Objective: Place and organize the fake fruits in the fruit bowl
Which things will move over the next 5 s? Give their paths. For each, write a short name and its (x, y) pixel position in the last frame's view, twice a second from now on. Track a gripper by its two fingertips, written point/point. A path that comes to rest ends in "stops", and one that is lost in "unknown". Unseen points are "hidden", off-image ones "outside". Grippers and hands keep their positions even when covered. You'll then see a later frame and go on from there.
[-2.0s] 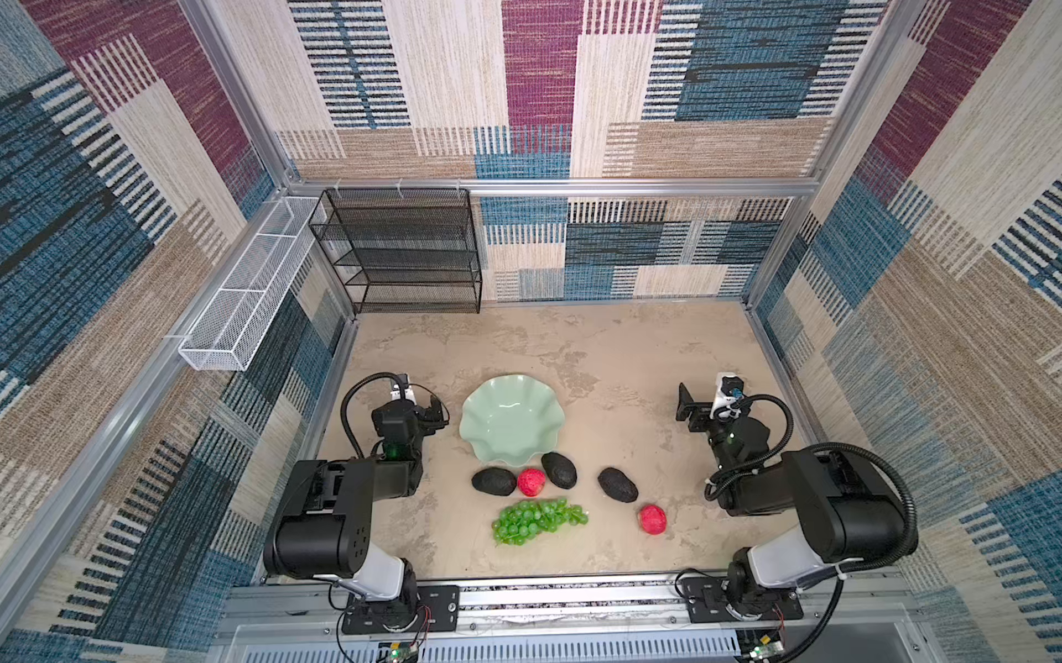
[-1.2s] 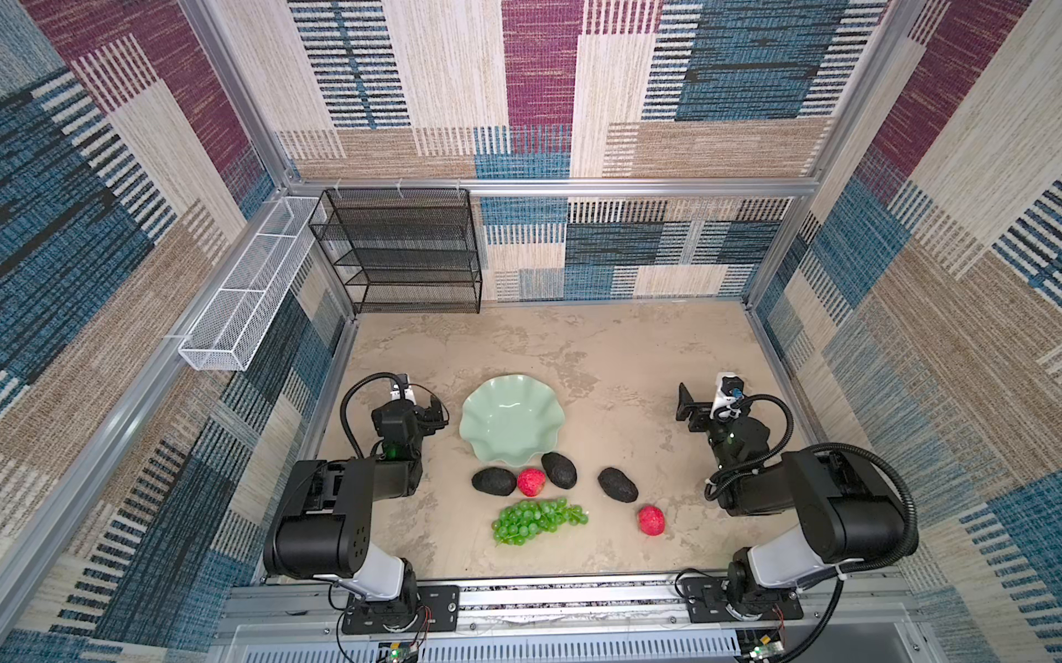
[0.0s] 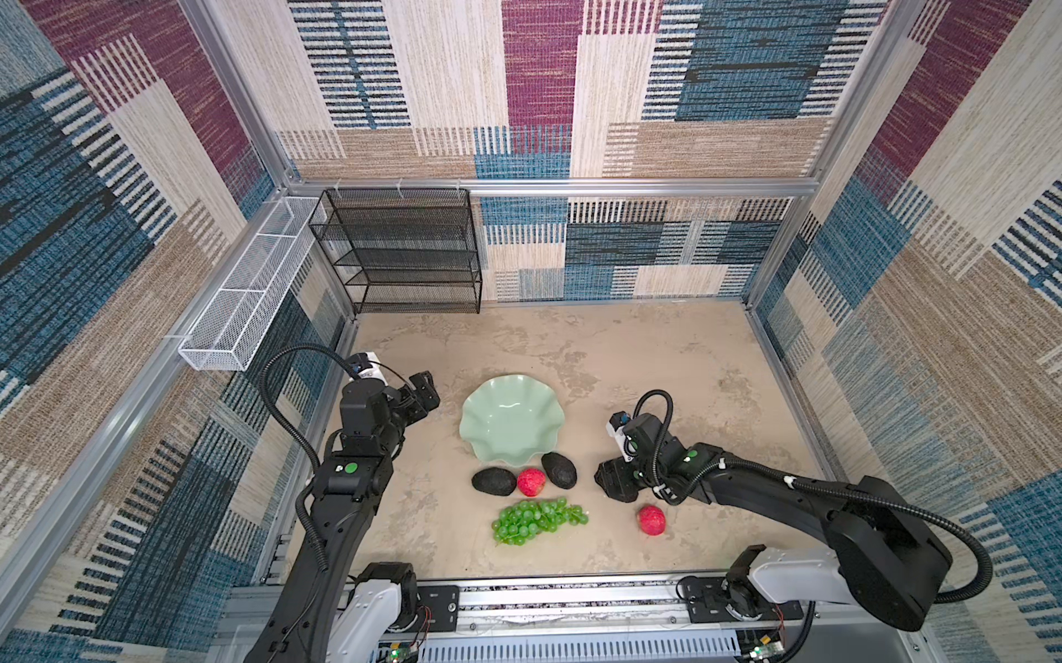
dark avocado: (617, 484) (598, 444) (550, 412) (524, 417) stops
dark avocado: (494, 481) (494, 481) (494, 481) (494, 481) (494, 481) (494, 481) (494, 481) (493, 479) (485, 477) (477, 461) (495, 433)
robot's left gripper: (391, 394)/(429, 374) (385, 407)/(423, 385) (399, 451)/(434, 429) (434, 480)/(461, 458) (455, 500)/(481, 480) (470, 479)/(501, 466) (474, 485)/(508, 481) (476, 480)/(513, 477) (478, 486)/(501, 484) (472, 452)/(497, 451) (485, 436)/(508, 436)
robot's right gripper: (596, 479)/(627, 468) (587, 447)/(605, 441) (521, 402)/(537, 395) (505, 411)/(526, 399) (535, 381)/(570, 364) (583, 382)/(620, 370) (589, 380)/(626, 369) (591, 379)/(628, 367) (592, 382)/(629, 370) (595, 402)/(631, 392) (613, 459)/(650, 456)

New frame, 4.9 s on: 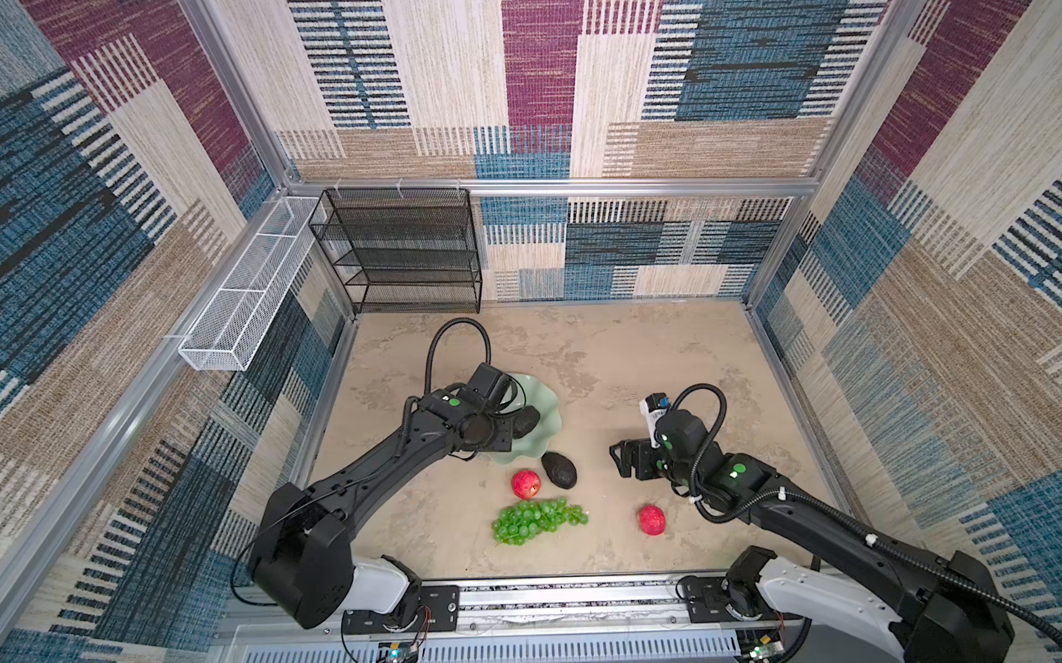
round red fruit: (652, 519) hidden hidden hidden (528, 380) hidden (516, 396) stops
round red fruit: (524, 482) (524, 482) (524, 482) (524, 482) (524, 482) (524, 482) (524, 482) (524, 484) hidden (481, 476) hidden
robot's left gripper: (486, 438)/(509, 438) (488, 425)/(510, 425) (484, 411)/(515, 410) (439, 413)/(476, 407) (425, 461)/(461, 450) (444, 486)/(476, 475) (470, 490)/(502, 481) (504, 479)/(538, 476) (509, 484)/(532, 482) (465, 477)/(488, 475) (461, 408)/(484, 405)
robot's right gripper: (611, 450)/(648, 446) (624, 497)/(665, 501) (630, 516)/(665, 522) (590, 449)/(611, 448) (514, 379)/(532, 372) (506, 391)/(526, 382) (519, 372)/(551, 359) (577, 396)/(617, 386) (594, 392)/(634, 385) (586, 391)/(626, 383) (575, 410)/(611, 398)

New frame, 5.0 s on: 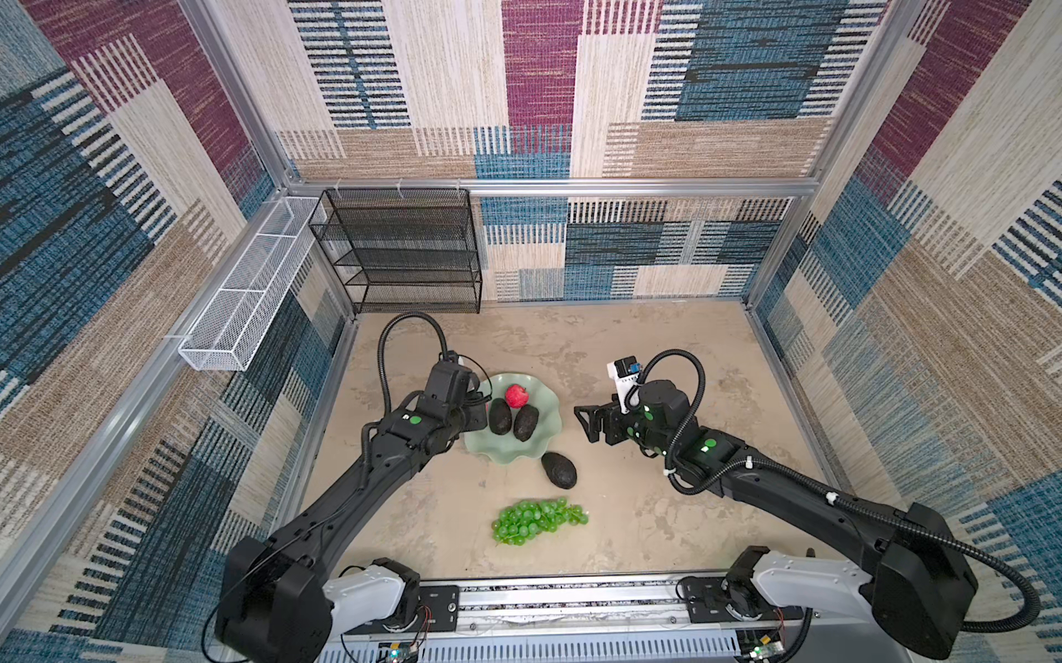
dark avocado: (559, 469) (559, 469) (559, 469) (561, 469) (549, 442) (517, 432) (503, 440) stops
bunch of green grapes: (536, 520) (536, 520) (536, 520) (536, 520) (536, 520) (536, 520) (536, 520) (536, 520) (537, 519) (542, 514) (543, 456)
robot's left gripper: (461, 408)/(484, 405) (476, 404)/(497, 402) (474, 402)/(504, 399) (445, 387)/(481, 382) (418, 418)/(456, 409) (407, 438)/(446, 428) (416, 442)/(454, 433) (421, 434)/(459, 427) stops
robot's right gripper: (575, 410)/(611, 398) (563, 466)/(593, 446) (556, 479)/(585, 461) (555, 472)/(571, 463) (555, 435)/(573, 422) (505, 436)/(518, 420) (508, 445)/(528, 417) (533, 526)/(544, 484) (528, 537)/(538, 498) (532, 525)/(536, 512) (539, 476)/(545, 463)

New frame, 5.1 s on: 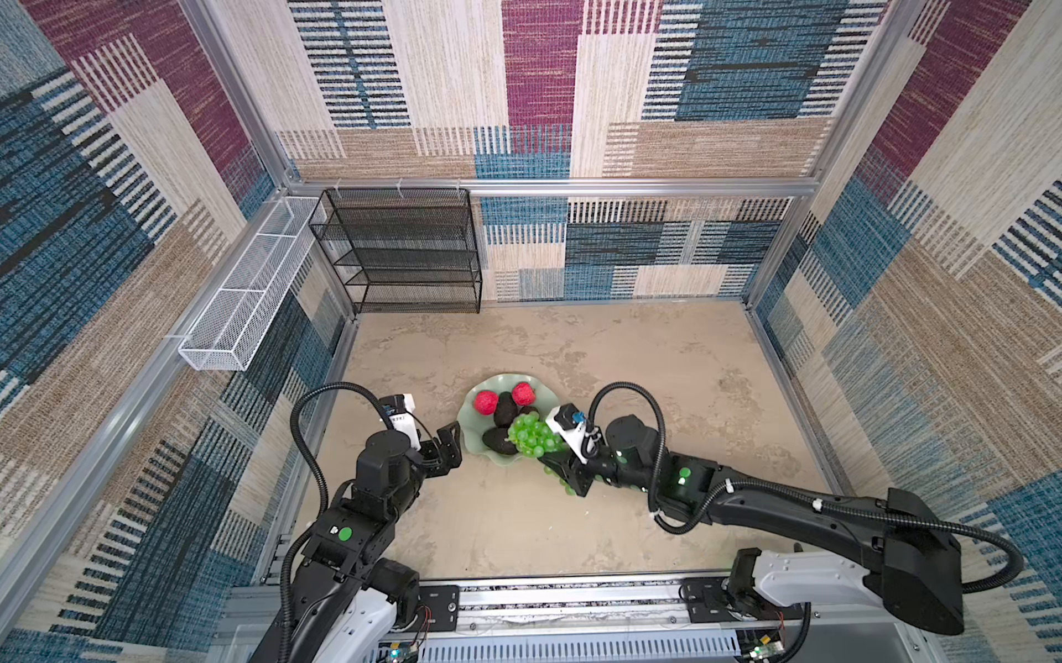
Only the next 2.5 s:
bunch of green grapes: (543, 448) (518, 404) (516, 412) stops
robot's left gripper: (420, 432)/(458, 425) (417, 430)/(455, 424) (424, 417)/(463, 413) (418, 399)/(461, 399) (385, 417)/(427, 410) (388, 400)/(430, 394)
robot's right gripper: (536, 458)/(544, 446) (512, 410)/(520, 401) (504, 413)/(532, 389) (629, 379)/(670, 371) (687, 394)/(732, 398) (685, 388)/(728, 389)

